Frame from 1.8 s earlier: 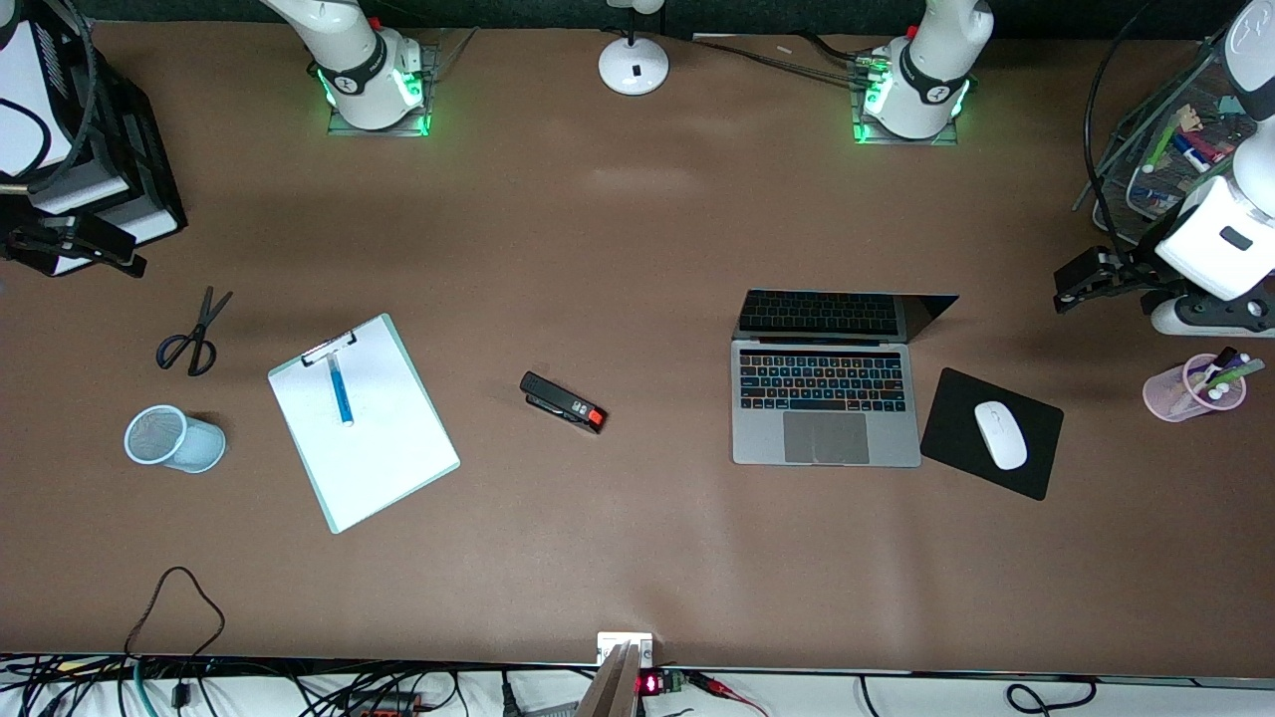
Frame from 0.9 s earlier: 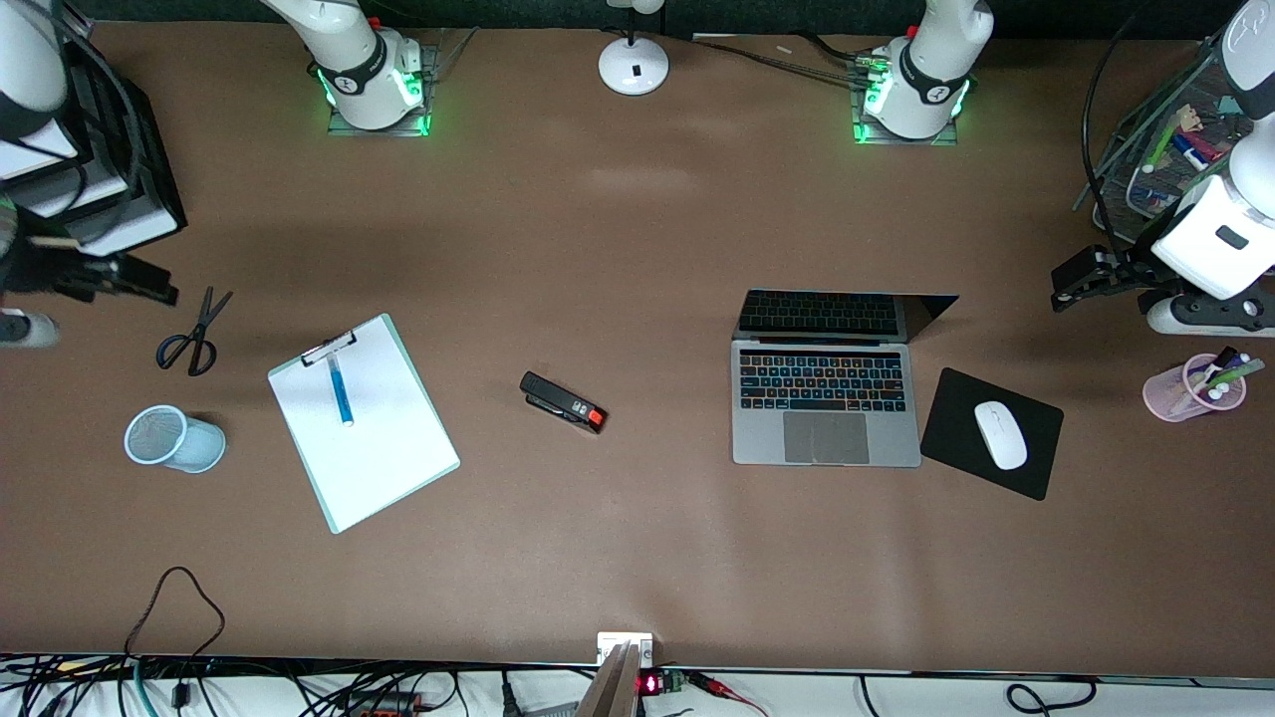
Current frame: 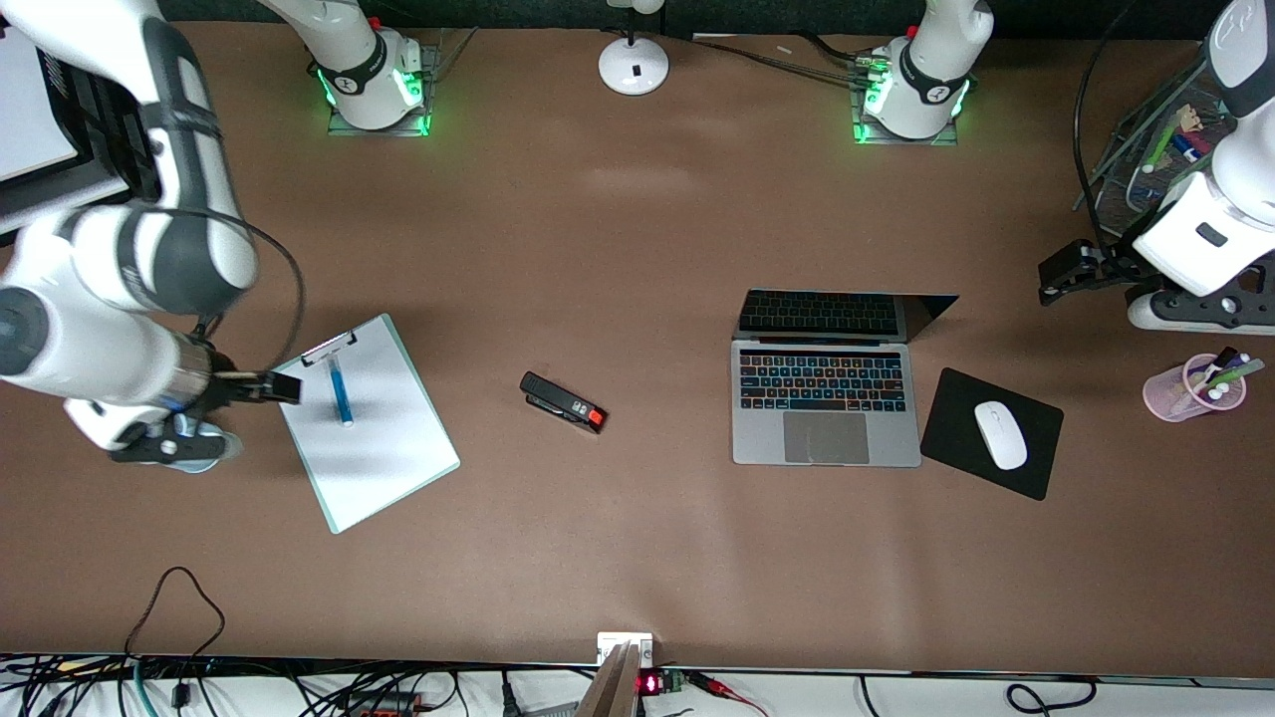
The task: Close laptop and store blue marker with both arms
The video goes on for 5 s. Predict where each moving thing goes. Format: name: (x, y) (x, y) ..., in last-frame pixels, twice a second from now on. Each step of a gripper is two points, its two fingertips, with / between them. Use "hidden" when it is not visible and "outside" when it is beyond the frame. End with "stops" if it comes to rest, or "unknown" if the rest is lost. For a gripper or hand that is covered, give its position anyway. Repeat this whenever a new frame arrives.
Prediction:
robot's left gripper: (1041, 299)/(1121, 303) (1040, 302)/(1119, 304) (1038, 310)/(1115, 313) (1035, 307)/(1067, 310) (1044, 305)/(1045, 305) (994, 272)/(996, 273) (920, 236)/(921, 236) (880, 264)/(881, 264) (857, 300)/(858, 300) (853, 318)/(854, 318) (849, 337)/(849, 337)
robot's right gripper: (230, 401)/(294, 398) (275, 429)/(334, 421) (295, 431)/(351, 419) (307, 427)/(352, 414) (317, 423)/(356, 410) (322, 421)/(354, 410) (325, 420)/(356, 410) (332, 420)/(358, 411) (338, 418)/(358, 411) (341, 416)/(350, 413) (322, 436)/(332, 432)

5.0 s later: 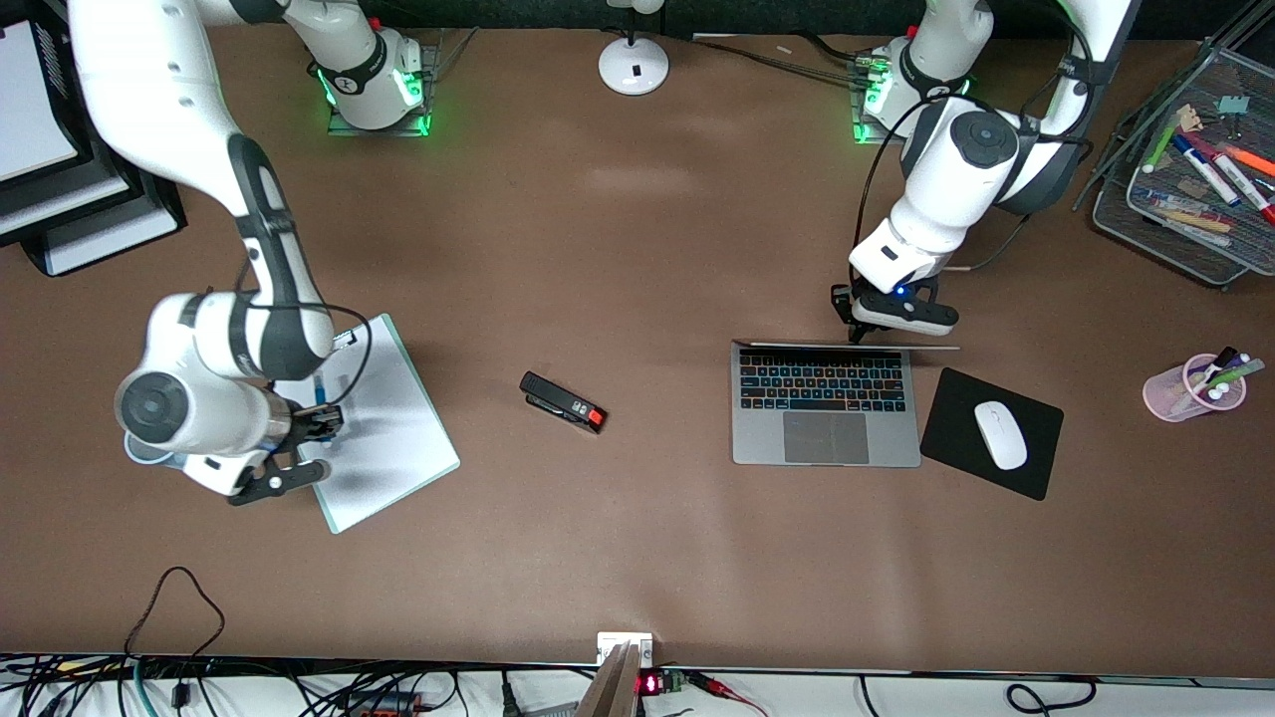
blue marker: (323, 398) (238, 396) (114, 392) (25, 389) (59, 397) (115, 404) (144, 423) (153, 426) (167, 426) stops
robot's left gripper: (848, 339)/(848, 339) (843, 360)/(844, 360) (841, 383)/(841, 383) (848, 399)/(848, 399) (845, 417)/(845, 417) (839, 429)/(839, 429) (844, 439)/(845, 439) (842, 447)/(842, 447) (838, 452)/(839, 452) stops
robot's right gripper: (318, 437)/(328, 434) (239, 424)/(252, 418) (124, 408)/(136, 399) (39, 400)/(51, 388) (67, 407)/(76, 395) (128, 412)/(134, 401) (141, 427)/(147, 416) (150, 426)/(156, 415) (169, 426)/(174, 415) stops

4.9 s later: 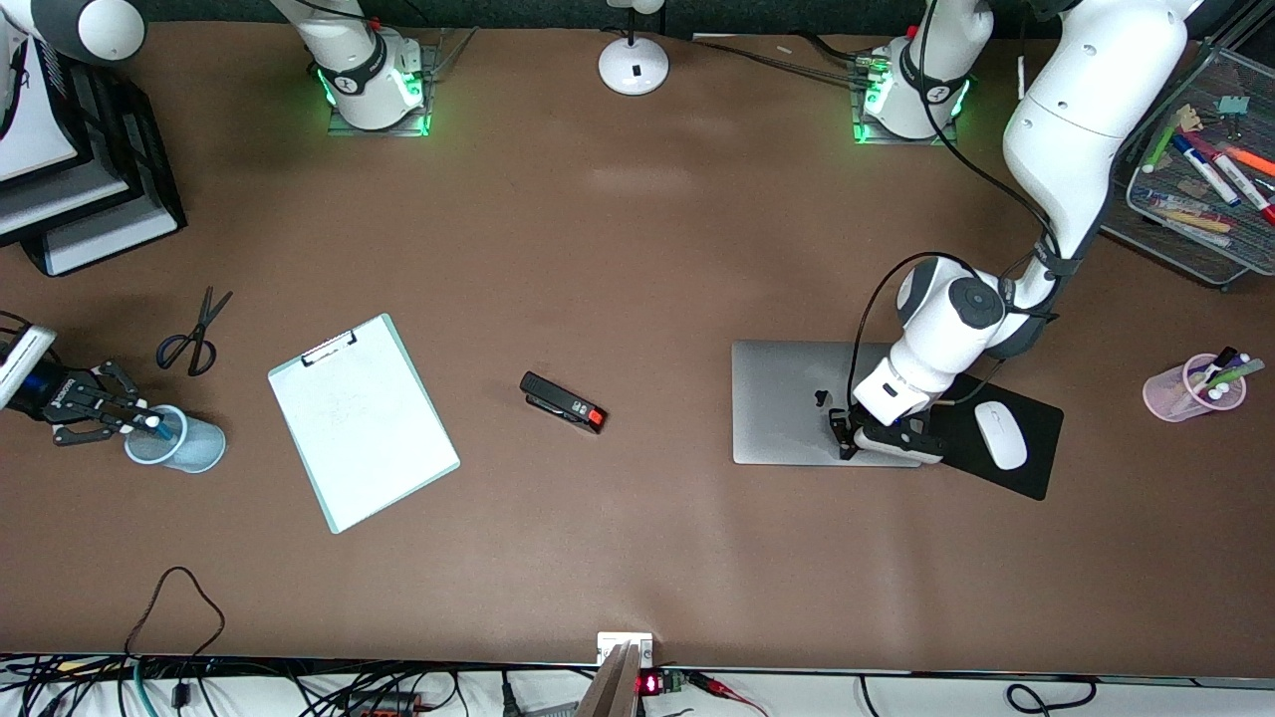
robot's left gripper: (839, 456)/(839, 456) (850, 459)/(851, 459) (878, 436)/(878, 436) (914, 380)/(916, 380) (924, 341)/(953, 348) (924, 328)/(995, 343) (964, 303)/(1042, 315) (1024, 297)/(1103, 308) (1047, 276)/(1130, 283) (1044, 275)/(1126, 282) (1042, 269)/(1123, 275)
robot's right gripper: (162, 432)/(168, 422) (170, 433)/(175, 423) (148, 450)/(173, 404) (87, 431)/(118, 370) (64, 407)/(93, 339) (96, 415)/(125, 344) (169, 404)/(205, 341) (190, 363)/(250, 330) (148, 314)/(222, 308) (12, 274)/(91, 278) (38, 264)/(115, 267)

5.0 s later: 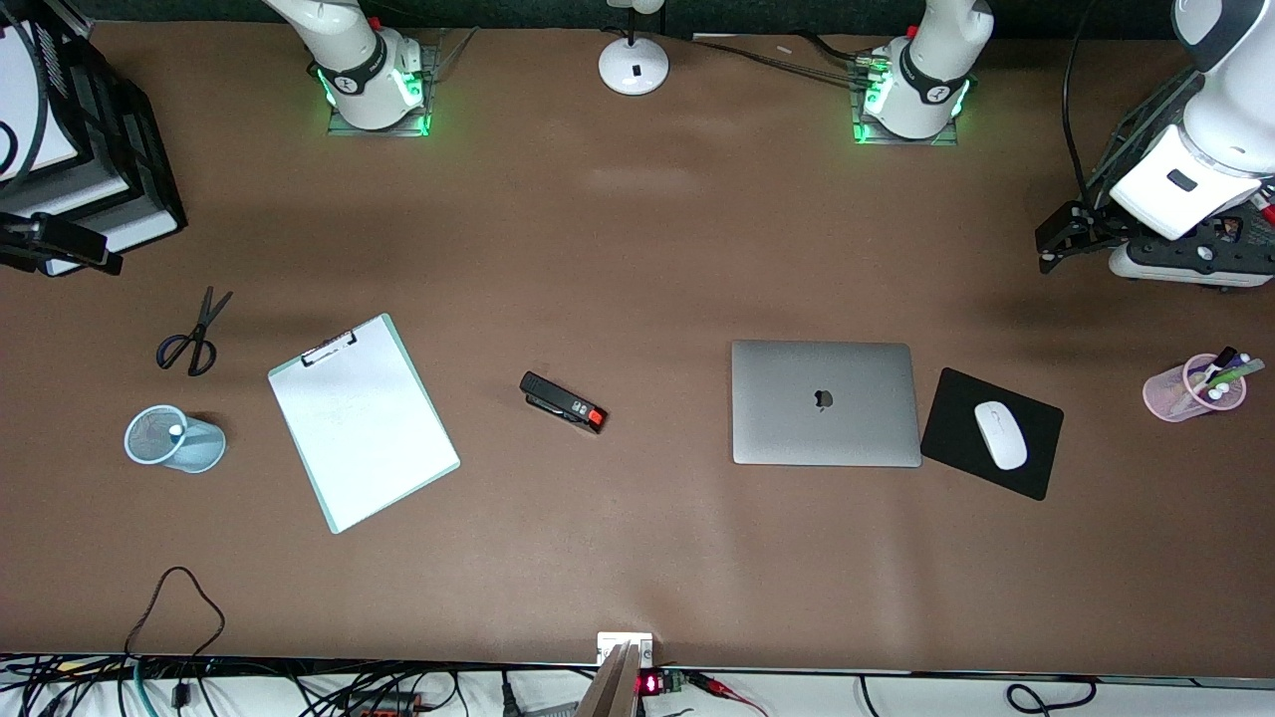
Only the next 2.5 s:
robot's right gripper: (39, 265)/(116, 268) (45, 252)/(121, 254) stops

